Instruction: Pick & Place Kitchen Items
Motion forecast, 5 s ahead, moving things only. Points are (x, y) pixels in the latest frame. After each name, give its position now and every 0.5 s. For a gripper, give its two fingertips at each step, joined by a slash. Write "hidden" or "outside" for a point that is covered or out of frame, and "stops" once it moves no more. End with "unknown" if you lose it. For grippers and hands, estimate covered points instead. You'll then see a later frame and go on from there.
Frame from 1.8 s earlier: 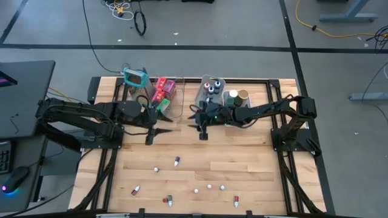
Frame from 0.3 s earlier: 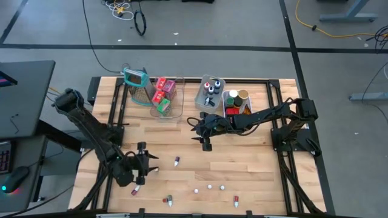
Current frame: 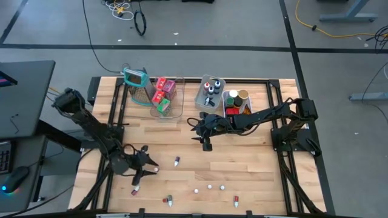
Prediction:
small dark bottle with white cap: (156, 170) (156, 170) (156, 170) (156, 170) (156, 170) (156, 170) (157, 169) (163, 155) (182, 138) (191, 136) (192, 136)
robot's left gripper: (158, 166)/(156, 174) (158, 162)/(156, 170) (158, 162)/(156, 170) (158, 164)/(156, 171) (158, 164)/(156, 172) (160, 168)/(158, 176) (160, 169)/(159, 174) (166, 153)/(166, 156) (183, 133)/(183, 136) (193, 133)/(194, 136) (193, 133)/(194, 137)

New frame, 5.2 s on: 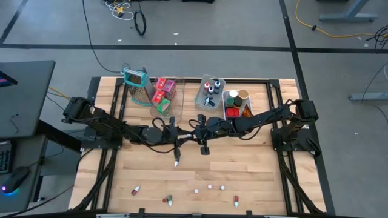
small dark bottle with white cap: (192, 136) (192, 136) (196, 122) hidden hidden hidden hidden hidden hidden hidden hidden
small magenta bottle with white cap: (135, 191) (135, 191) (135, 191) (135, 191) (135, 191) (135, 191) hidden hidden (143, 189) (148, 189) (150, 188)
robot's left gripper: (193, 134)/(194, 138) (192, 131)/(193, 136) (191, 126)/(193, 133) (192, 130)/(194, 137) (190, 138)/(191, 145) (165, 159)/(166, 166) (130, 187)/(134, 192) (130, 191)/(134, 195) (135, 188)/(136, 189) (141, 191)/(142, 192) (149, 186)/(152, 190)
robot's right gripper: (188, 139)/(187, 135) (188, 139)/(188, 135) (196, 123)/(197, 120) (207, 96)/(209, 94) (206, 100)/(208, 96) (205, 100)/(209, 94) (205, 100)/(209, 94) (204, 99)/(208, 93) (201, 98)/(204, 92) (196, 102)/(199, 95) (196, 102)/(199, 96)

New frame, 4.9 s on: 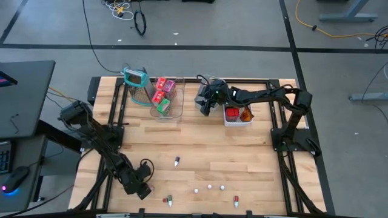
small magenta bottle with white cap: (150, 188) (150, 187) (150, 186) (153, 179) (170, 149) (184, 125) (189, 118) (190, 117) (189, 116) stops
robot's left gripper: (146, 188)/(149, 192) (153, 182)/(154, 187) (153, 182)/(153, 188) (158, 177)/(158, 180) (173, 145)/(173, 148) (187, 120)/(188, 123) (191, 115)/(192, 118) (190, 113)/(191, 116) stops
robot's right gripper: (196, 102)/(199, 96) (196, 102)/(199, 96) (198, 104)/(201, 98) (198, 104)/(201, 98) (195, 104)/(197, 98) (193, 113)/(195, 106) (189, 124)/(188, 118) (187, 121)/(186, 115) stops

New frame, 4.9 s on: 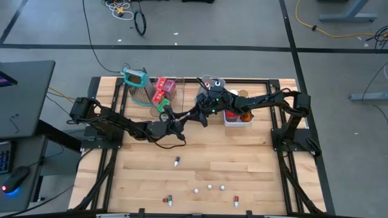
small magenta bottle with white cap: (189, 114) (189, 114) (189, 114) (188, 113) (191, 109) (201, 101) (210, 95) hidden hidden hidden hidden
robot's left gripper: (188, 112)/(190, 115) (189, 114)/(191, 117) (189, 114)/(191, 117) (188, 111)/(190, 117) (186, 107)/(189, 113) (186, 98)/(189, 104) (190, 102)/(193, 109) (193, 108)/(195, 116) (196, 129)/(195, 136) (187, 144)/(188, 152) (177, 158)/(178, 165)
robot's right gripper: (186, 119)/(186, 115) (186, 119)/(186, 115) (186, 118)/(186, 116) (187, 116)/(187, 114) (188, 113)/(189, 111) (202, 96)/(204, 94) (211, 95)/(213, 92) (203, 97)/(207, 92) (196, 104)/(197, 99) (192, 121)/(191, 115) (191, 128)/(189, 121)

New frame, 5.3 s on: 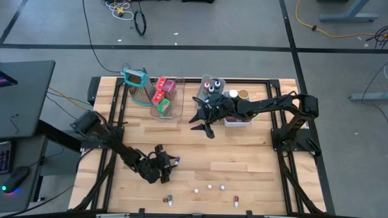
small purple bottle with white cap: (177, 161) (179, 160) (183, 150) (190, 132) (192, 128) (195, 125) (196, 122) (198, 122) (198, 121) (201, 112) hidden
robot's left gripper: (176, 158)/(177, 165) (177, 155)/(178, 160) (181, 150)/(182, 153) (187, 133)/(189, 135) (193, 122)/(195, 124) (197, 121)/(198, 123) (197, 120)/(198, 123) (197, 120)/(198, 123) (196, 120)/(199, 126) (187, 121)/(189, 127) (185, 118)/(187, 124)
robot's right gripper: (191, 129)/(189, 123) (191, 129)/(189, 122) (192, 122)/(193, 116) (195, 117)/(196, 110) (202, 119)/(203, 112) (200, 125)/(199, 118) (200, 124)/(199, 119) (200, 123)/(199, 120) (200, 123)/(200, 119) (200, 111)/(201, 108) (209, 98)/(211, 95)

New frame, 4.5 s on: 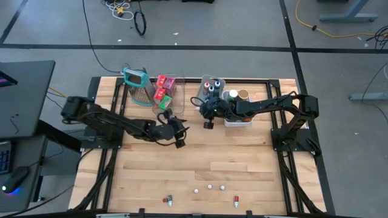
small purple bottle with white cap: (201, 112) hidden hidden hidden hidden hidden hidden (212, 102) stops
robot's left gripper: (187, 121)/(189, 127) (185, 118)/(187, 124) (186, 118)/(188, 124) (186, 118)/(188, 124) (186, 118)/(188, 124) (186, 118)/(188, 124) (189, 125)/(190, 131) (190, 135)/(190, 141) (188, 140)/(187, 147) (185, 150)/(184, 157) (185, 151)/(184, 158)
robot's right gripper: (200, 111)/(201, 108) (209, 98)/(211, 95) (210, 96)/(213, 92) (209, 97)/(213, 92) (206, 102)/(209, 97) (193, 110)/(195, 103) (188, 135)/(187, 127) (193, 148)/(192, 141) (208, 170)/(205, 163) (222, 175)/(217, 167) (218, 162)/(216, 154)

